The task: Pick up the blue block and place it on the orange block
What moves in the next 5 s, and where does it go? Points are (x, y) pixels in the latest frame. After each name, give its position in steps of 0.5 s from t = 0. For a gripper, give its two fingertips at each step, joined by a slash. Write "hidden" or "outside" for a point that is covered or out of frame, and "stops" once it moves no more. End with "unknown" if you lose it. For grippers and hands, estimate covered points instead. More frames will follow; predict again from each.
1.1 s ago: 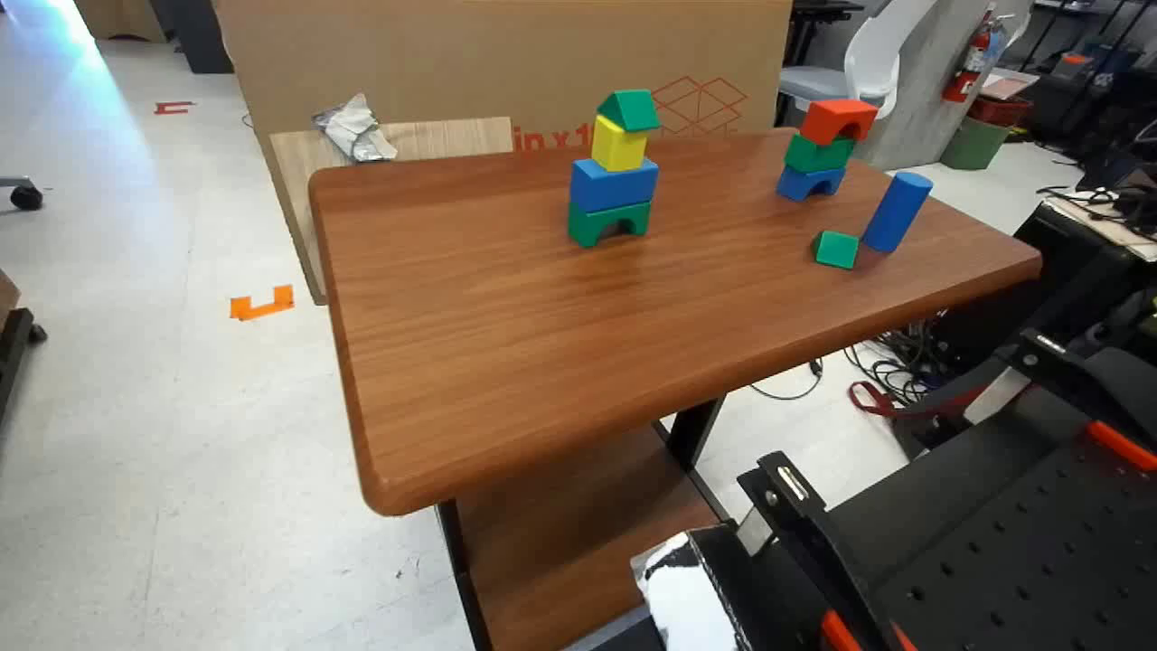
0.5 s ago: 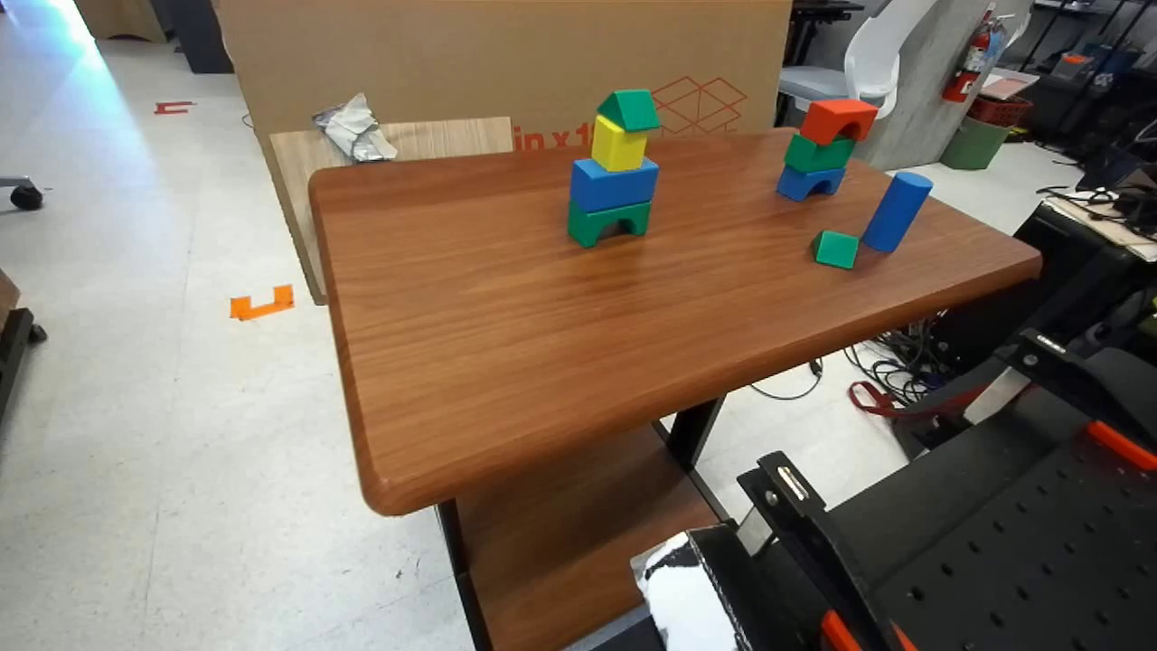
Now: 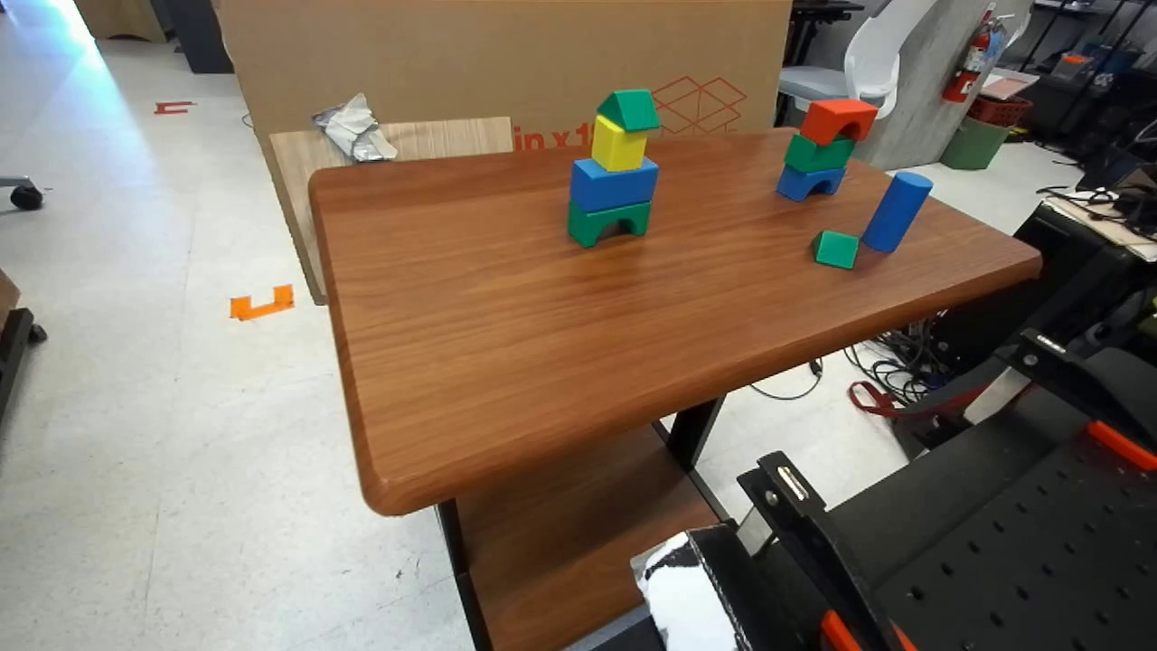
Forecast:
blue cylinder block: (897, 212) (897, 212) (897, 212) (897, 212) (897, 212) (897, 212) (897, 212) (899, 210) (902, 206) (939, 147) (949, 64)
black robot gripper: outside outside outside outside outside outside (893, 193)/(958, 179) (892, 196)/(945, 183) (891, 199)/(922, 190) (929, 136)/(959, 129) (940, 48)/(971, 46)

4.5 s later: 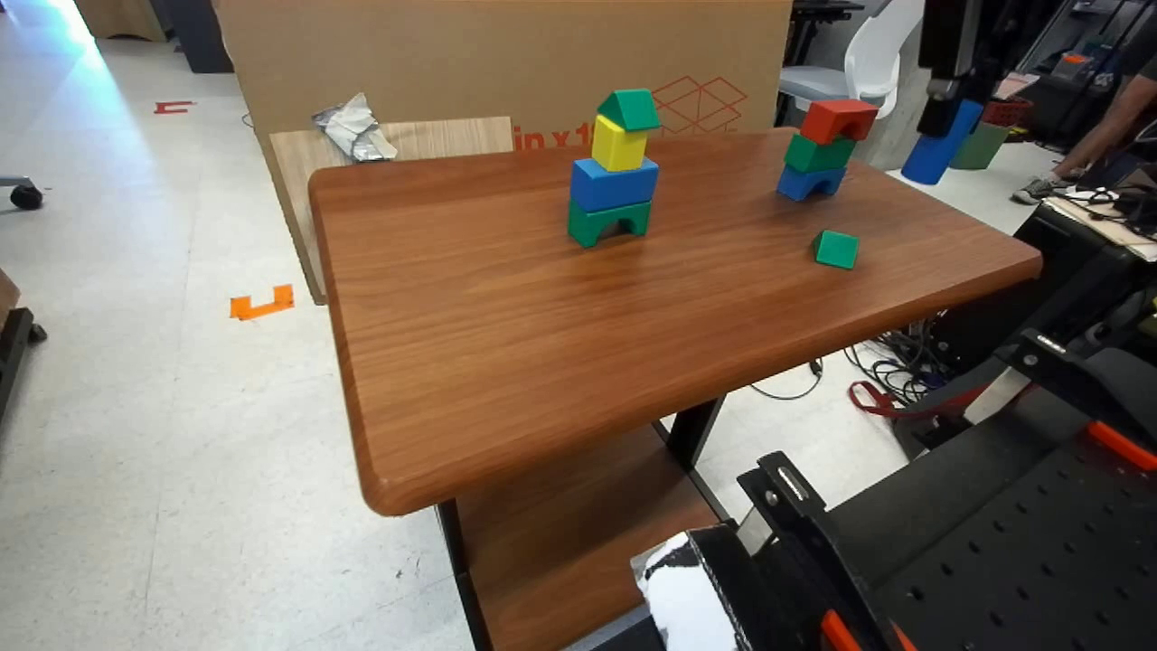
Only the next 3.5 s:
blue cylinder block: (942, 143) (950, 59) (937, 26) (903, 30) (872, 49) (861, 61) stops
black robot gripper: (931, 132)/(962, 125) (941, 42)/(971, 41) (927, 9)/(958, 9) (892, 15)/(925, 15) (861, 38)/(893, 36) (850, 45)/(887, 42) (847, 33)/(898, 33) (843, 20)/(909, 23)

